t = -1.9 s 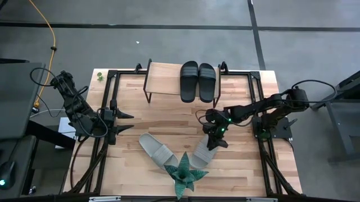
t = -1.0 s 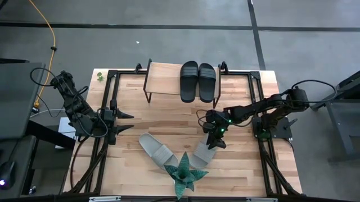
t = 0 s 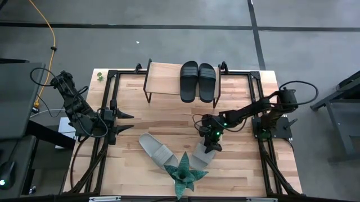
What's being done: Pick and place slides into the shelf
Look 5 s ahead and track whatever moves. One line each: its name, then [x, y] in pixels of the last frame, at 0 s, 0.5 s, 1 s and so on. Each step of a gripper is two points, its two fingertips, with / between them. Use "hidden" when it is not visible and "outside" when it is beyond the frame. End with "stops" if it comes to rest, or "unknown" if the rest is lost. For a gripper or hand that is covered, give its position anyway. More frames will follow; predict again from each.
light grey slide sandal: [205, 150] [205, 151] [205, 151] [206, 150] [206, 149] [209, 145] [211, 140] [214, 131] [212, 126] [209, 119] [205, 112]
robot's left gripper: [134, 118]/[134, 125] [134, 118]/[134, 125] [134, 118]/[134, 125] [134, 118]/[134, 125] [134, 118]/[134, 125] [134, 118]/[134, 125] [134, 118]/[134, 125] [134, 118]/[134, 125] [137, 121]/[137, 129] [141, 119]/[143, 126] [143, 119]/[145, 124]
robot's right gripper: [205, 154]/[204, 150] [205, 154]/[204, 151] [205, 153]/[205, 153] [205, 153]/[205, 153] [208, 148]/[208, 148] [211, 146]/[211, 146] [213, 143]/[213, 143] [217, 134]/[217, 134] [215, 129]/[215, 129] [214, 122]/[214, 122] [209, 114]/[209, 114]

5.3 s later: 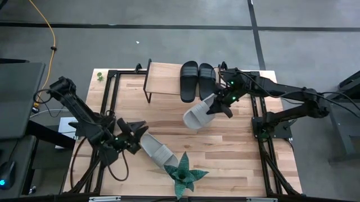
light grey slide sandal: [202, 111] [199, 112] [196, 112] [192, 112] [188, 113] [188, 113] [187, 114] [187, 115] [186, 116] [185, 114] [183, 112]
robot's left gripper: [146, 122]/[148, 126] [158, 121]/[158, 124] [169, 130]/[169, 132] [174, 133]/[173, 134] [176, 128]/[175, 129] [178, 129]/[176, 130] [180, 124]/[178, 126] [181, 127]/[180, 128] [180, 127]/[180, 128] [180, 126]/[179, 126] [178, 123]/[178, 124]
robot's right gripper: [206, 114]/[206, 114] [203, 113]/[203, 113] [199, 113]/[199, 113] [194, 111]/[194, 111] [193, 114]/[193, 114] [192, 114]/[192, 114] [192, 117]/[192, 117] [191, 117]/[191, 117] [191, 117]/[191, 117] [191, 116]/[190, 114] [192, 105]/[192, 102]

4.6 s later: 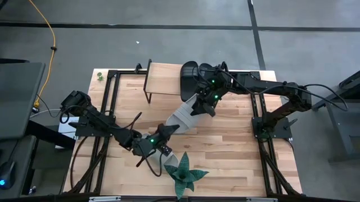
light grey slide sandal: [184, 114] [183, 112] [180, 108] [173, 97] [170, 88] [166, 83] [168, 82] [170, 81] [171, 81] [173, 80] [174, 80]
robot's left gripper: [179, 125]/[179, 126] [177, 124]/[177, 124] [173, 122]/[173, 122] [170, 114]/[170, 114] [169, 102]/[169, 103] [167, 96]/[167, 96] [168, 93]/[169, 94] [171, 93]/[171, 94] [171, 92]/[171, 93] [173, 94]/[173, 95] [174, 95]/[175, 96]
robot's right gripper: [191, 115]/[190, 112] [193, 103]/[192, 100] [194, 91]/[194, 87] [191, 99]/[192, 93] [191, 117]/[192, 110] [188, 129]/[188, 122] [187, 129]/[188, 122] [187, 130]/[187, 123] [186, 134]/[185, 127] stops

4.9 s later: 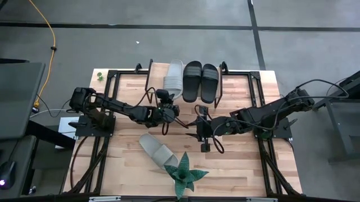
robot's left gripper: [174, 95]/[174, 96] [175, 95]/[175, 96] [177, 96]/[177, 99] [178, 97]/[179, 101] [178, 96]/[179, 102] [178, 100]/[180, 106] [175, 105]/[177, 111] [165, 105]/[169, 110] [160, 112]/[165, 119] [149, 113]/[154, 120] [148, 121]/[152, 128]

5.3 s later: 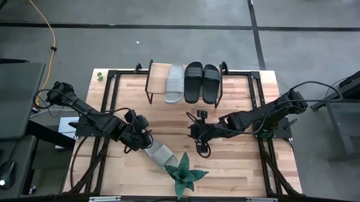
robot's left gripper: [148, 122]/[151, 129] [149, 127]/[153, 134] [157, 141]/[157, 147] [156, 142]/[157, 148] [158, 146]/[158, 152] [158, 147]/[158, 154] [160, 150]/[159, 157] [160, 151]/[160, 158] [161, 152]/[160, 158] [161, 154]/[160, 156] [161, 154]/[161, 154]

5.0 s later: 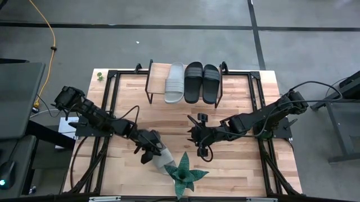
light grey slide sandal: [161, 153] [163, 150] [164, 147] [164, 144] [165, 141] [163, 137] [159, 131] [156, 126] [155, 122] [154, 117] [153, 115]
robot's left gripper: [161, 154]/[161, 154] [161, 153]/[161, 153] [163, 153]/[163, 153] [163, 150]/[163, 150] [163, 146]/[163, 146] [160, 142]/[160, 142] [156, 135]/[156, 135] [153, 131]/[153, 131] [152, 127]/[152, 127] [151, 121]/[151, 121] [149, 119]/[149, 119]
robot's right gripper: [187, 139]/[188, 133] [187, 139]/[188, 133] [187, 139]/[188, 133] [187, 135]/[187, 128] [187, 130]/[188, 124] [187, 128]/[188, 122] [187, 131]/[187, 125] [185, 133]/[185, 126] [187, 132]/[187, 126] [191, 131]/[192, 126] [191, 129]/[192, 125]

